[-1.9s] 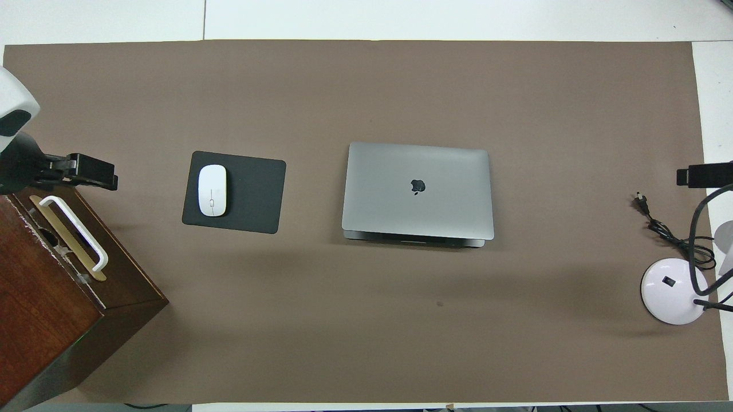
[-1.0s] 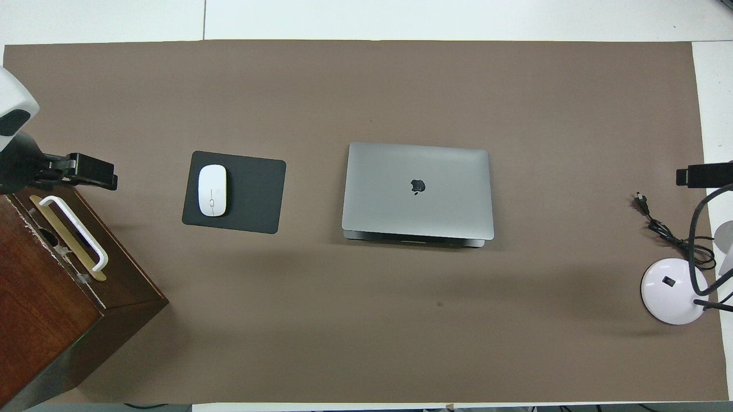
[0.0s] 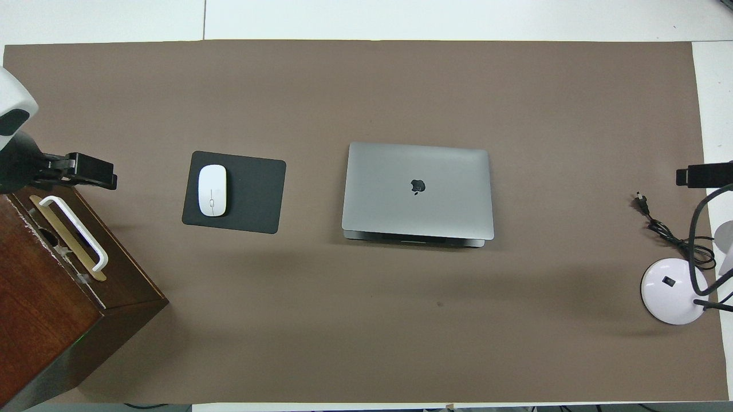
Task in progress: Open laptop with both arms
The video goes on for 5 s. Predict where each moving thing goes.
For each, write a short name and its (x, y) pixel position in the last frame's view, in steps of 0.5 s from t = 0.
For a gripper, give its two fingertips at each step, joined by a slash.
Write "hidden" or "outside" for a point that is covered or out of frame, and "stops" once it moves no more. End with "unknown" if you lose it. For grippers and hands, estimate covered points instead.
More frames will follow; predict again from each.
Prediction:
robot's left gripper: (110, 181)/(49, 182) (109, 180)/(49, 182) (109, 180)/(48, 182) (106, 180)/(45, 182) (102, 178)/(42, 181) (96, 180)/(59, 182) (82, 179)/(82, 179) (93, 177)/(92, 177) (151, 197)/(151, 197) (199, 224)/(199, 224) (251, 248)/(251, 248)
robot's right gripper: outside/(683, 176) outside/(683, 176) outside/(683, 176) outside/(683, 176) outside/(684, 176) outside/(701, 172) (663, 165)/(615, 158) (547, 183)/(511, 163) (476, 217)/(451, 188) (450, 236)/(430, 206) (433, 244)/(413, 216)

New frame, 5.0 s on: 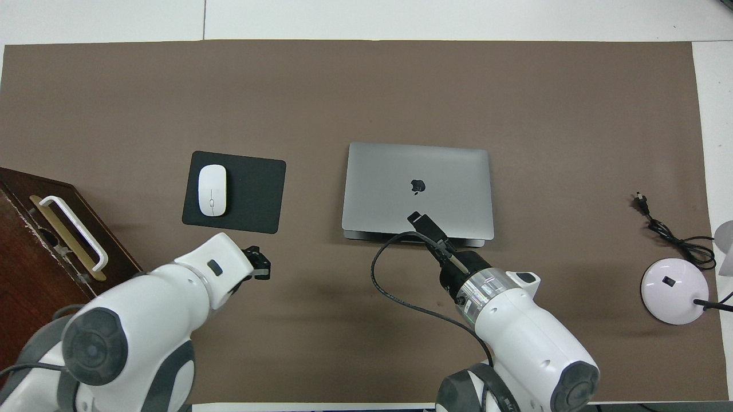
robot's left gripper: (256, 249)/(255, 249) (312, 266)/(312, 266) (343, 264)/(343, 264) (351, 262)/(350, 262) (351, 260)/(351, 260) (361, 249)/(361, 249) (357, 244)/(357, 244) (360, 241)/(359, 241) stops
robot's right gripper: (433, 244)/(413, 216) (431, 244)/(412, 216) (431, 244)/(412, 217) (431, 244)/(411, 217) (430, 243)/(411, 216) (430, 242)/(411, 215) (428, 240)/(409, 213) (428, 239)/(409, 212) (428, 237)/(409, 210) (427, 235)/(408, 208) (427, 231)/(408, 203)

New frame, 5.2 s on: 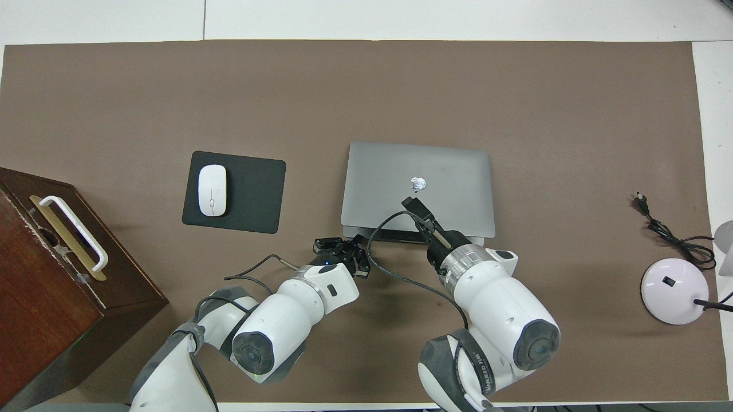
silver laptop: (418, 195) (418, 194) (418, 193) (418, 193) (418, 193) (418, 193) (418, 193) (418, 191) (418, 188) (418, 185) (419, 178)
robot's right gripper: (425, 229)/(407, 201) (424, 222)/(404, 192) (427, 219)/(404, 190) (428, 217)/(402, 187) (427, 210)/(400, 179) (441, 195)/(412, 164) (452, 182)/(422, 149) (474, 165)/(440, 133) (486, 150)/(451, 119) (498, 136)/(462, 106) (501, 121)/(465, 92)

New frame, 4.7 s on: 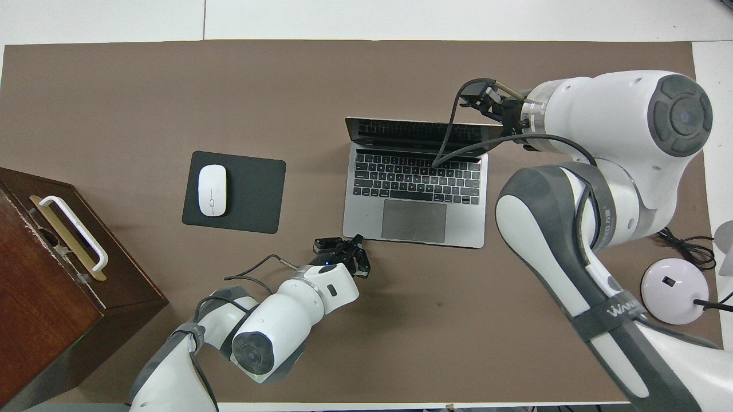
robot's left gripper: (360, 236)/(360, 236) (360, 236)/(360, 236) (360, 236)/(360, 236) (360, 236)/(360, 236) (360, 237)/(360, 237) (360, 244)/(359, 244) (356, 260)/(355, 259) (334, 278)/(333, 278) (315, 296)/(315, 296) (273, 304)/(272, 304) (212, 302)/(211, 302)
robot's right gripper: (503, 129)/(466, 100) (501, 118)/(464, 89) (516, 110)/(477, 83) (571, 110)/(526, 95) outside outside/(731, 159) (702, 154)/(640, 148) (639, 154)/(577, 147) (674, 149)/(612, 148) (670, 158)/(609, 158) (676, 163)/(615, 163)

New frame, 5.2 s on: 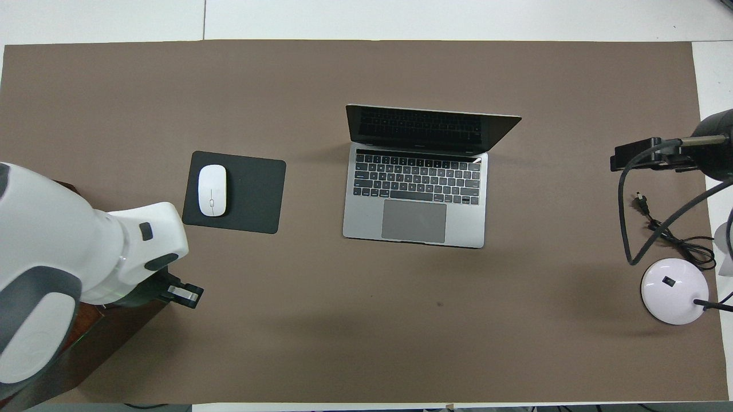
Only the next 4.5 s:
robot's left gripper: (188, 296)/(188, 296) (119, 273)/(119, 273) (60, 231)/(60, 231) (46, 216)/(27, 213) (65, 215)/(5, 208) (46, 195)/outside (48, 173)/outside (58, 175)/outside (60, 173)/outside unknown
robot's right gripper: (677, 164)/(616, 163) (686, 173)/(627, 173) (689, 187)/(634, 186) (691, 194)/(636, 192) stops

